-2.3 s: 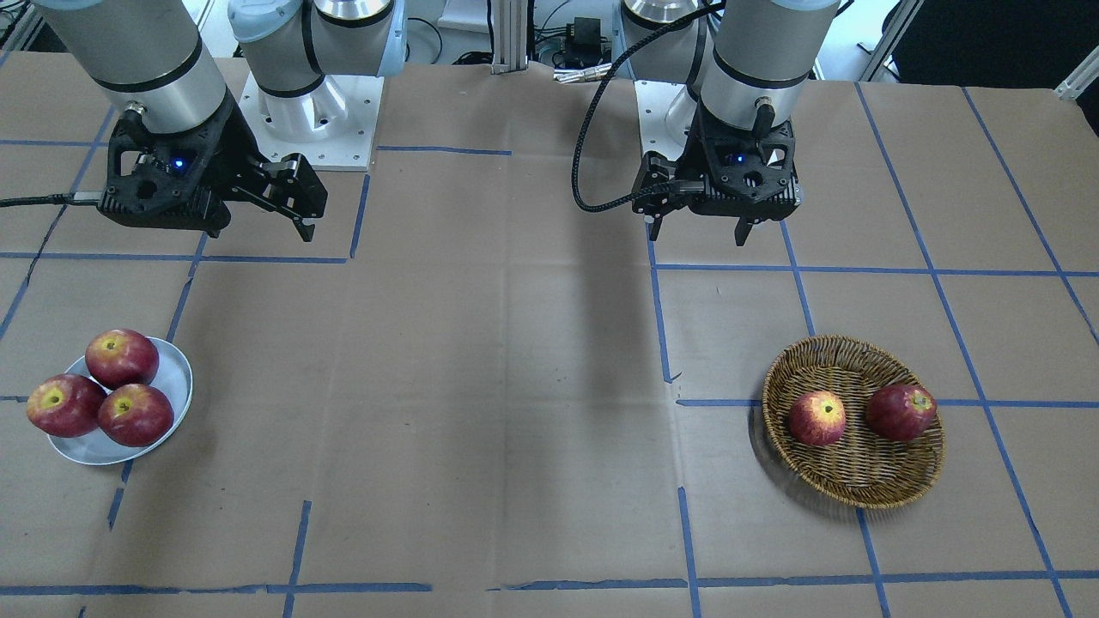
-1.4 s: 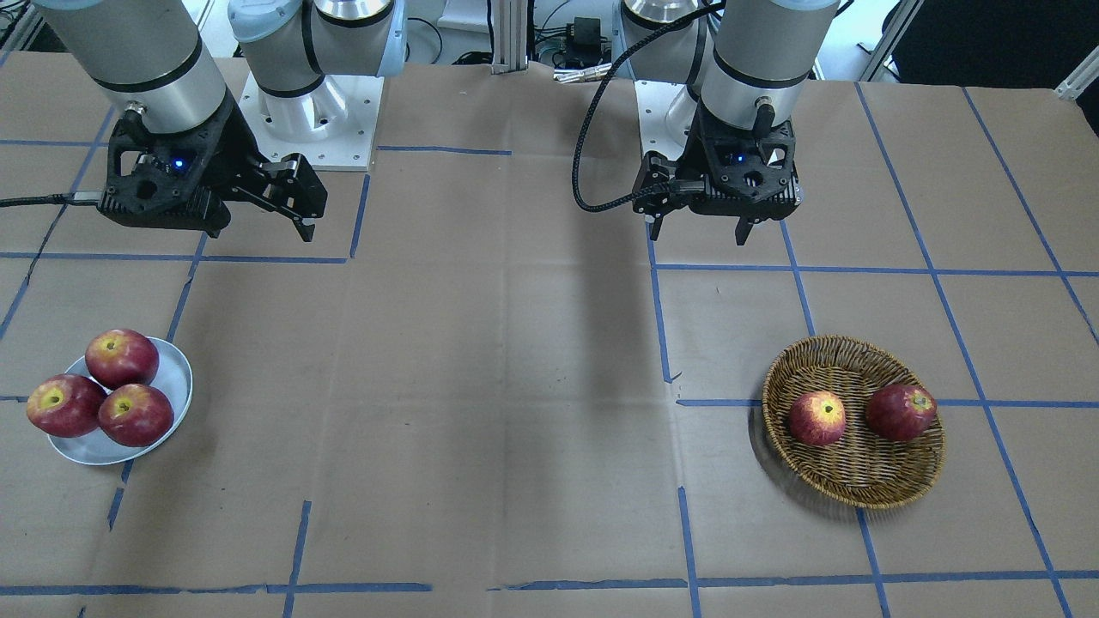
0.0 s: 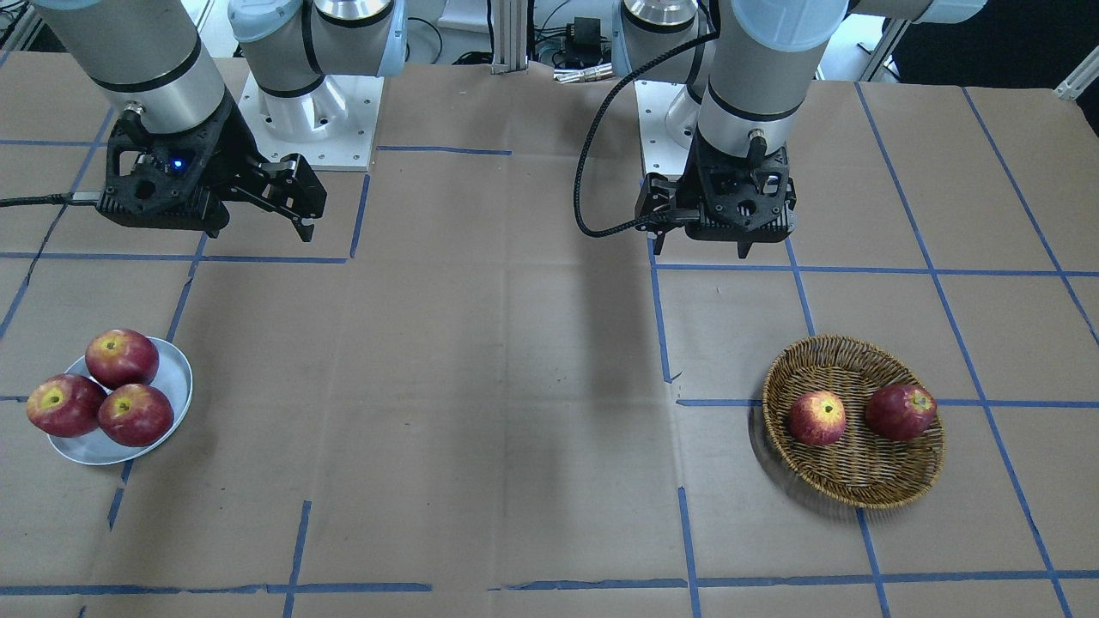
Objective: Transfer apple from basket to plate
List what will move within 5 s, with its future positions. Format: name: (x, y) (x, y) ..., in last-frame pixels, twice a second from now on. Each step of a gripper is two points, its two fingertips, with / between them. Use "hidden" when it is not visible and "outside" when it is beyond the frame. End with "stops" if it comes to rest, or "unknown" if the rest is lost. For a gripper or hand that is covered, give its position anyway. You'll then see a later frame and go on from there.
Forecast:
red-yellow apple: (817, 417) (817, 417) (817, 417) (817, 417) (817, 417) (817, 416) (815, 415) (814, 414) (694, 401) (556, 386) (505, 386)
robot's left gripper: (736, 254)/(659, 251) (759, 326)/(685, 318) (832, 394)/(763, 382) (846, 420)/(783, 408) (836, 428)/(777, 415) (837, 432)/(782, 420) (837, 433)/(801, 426) (823, 422)/(785, 417) (645, 391)/(609, 381) (530, 392)/(495, 382) (517, 401)/(481, 389)

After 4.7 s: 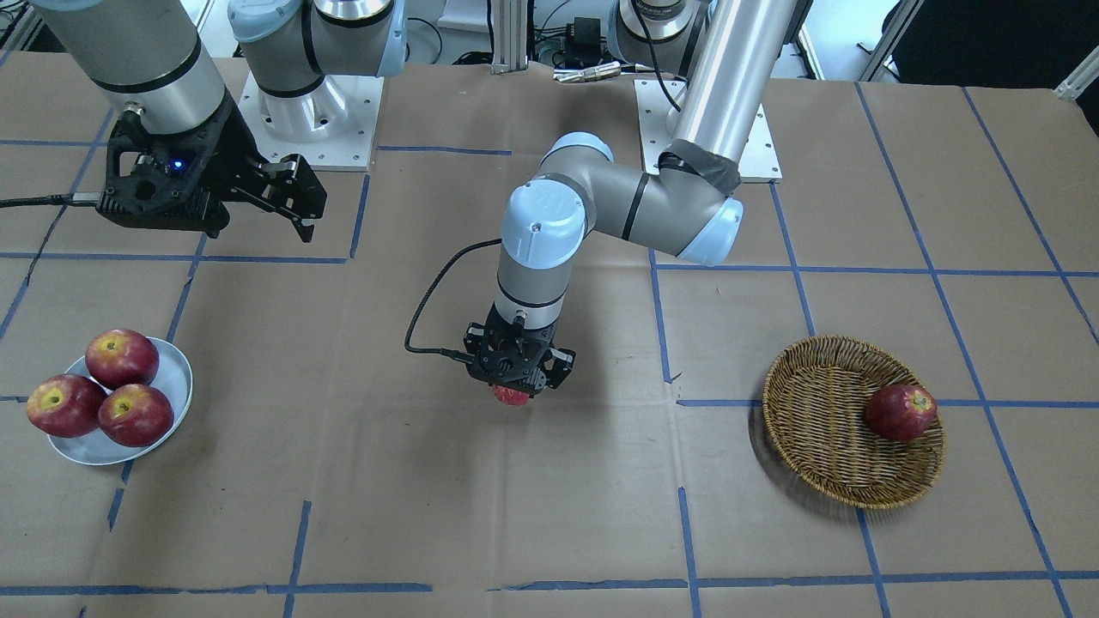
robot's left gripper: (521, 396)/(486, 385) (517, 401)/(480, 389) (528, 406)/(470, 388) (591, 403)/(520, 388) (727, 319)/(646, 312) (762, 256)/(681, 252) (768, 239)/(685, 235) (770, 241)/(687, 237) stops
robot's right gripper: (307, 234)/(222, 230) (307, 234)/(223, 230) (307, 234)/(223, 230) (308, 234)/(224, 231) (309, 238)/(224, 234) (376, 269)/(292, 261) (481, 327)/(405, 317) (532, 368)/(464, 361) (528, 385)/(465, 386) (524, 386)/(463, 388) (516, 390)/(472, 392)

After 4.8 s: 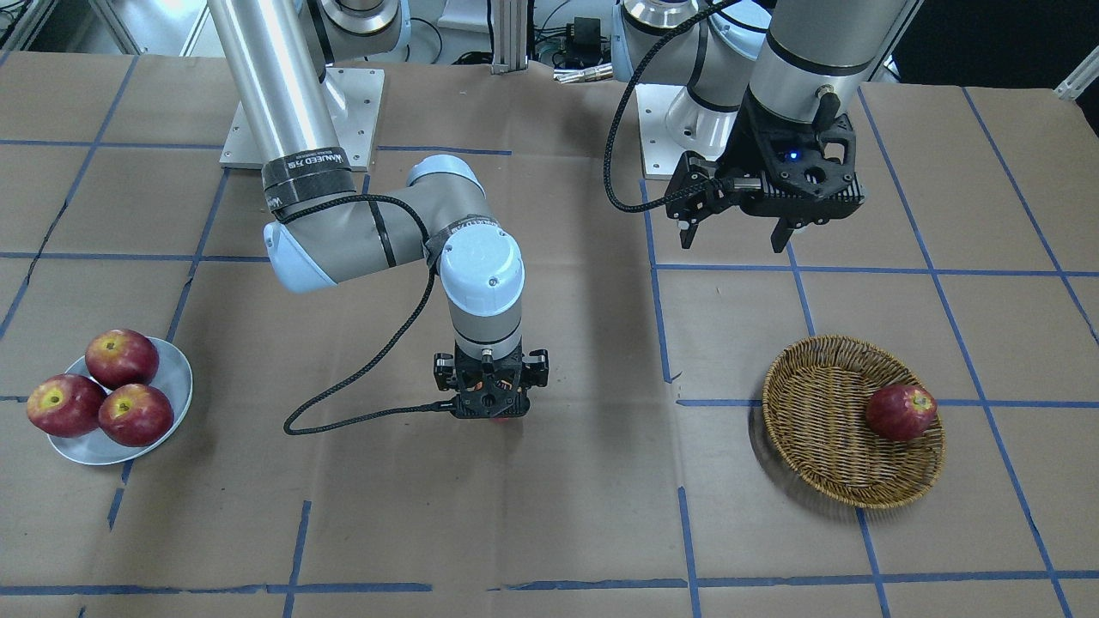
red-yellow apple: (496, 393) (494, 392) (419, 373) (301, 355) (183, 349) (64, 343) (52, 353) (68, 367) (75, 370) (81, 370) (87, 371)
robot's right gripper: (523, 388)/(466, 390) (511, 393)/(475, 394) (471, 371)/(430, 370) (261, 346)/(213, 341) (83, 332)/(35, 328) (64, 343)/(20, 342) (83, 359)/(41, 358) (94, 371)/(51, 370) (88, 372)/(14, 370) (81, 329)/outside (215, 247)/(125, 247)

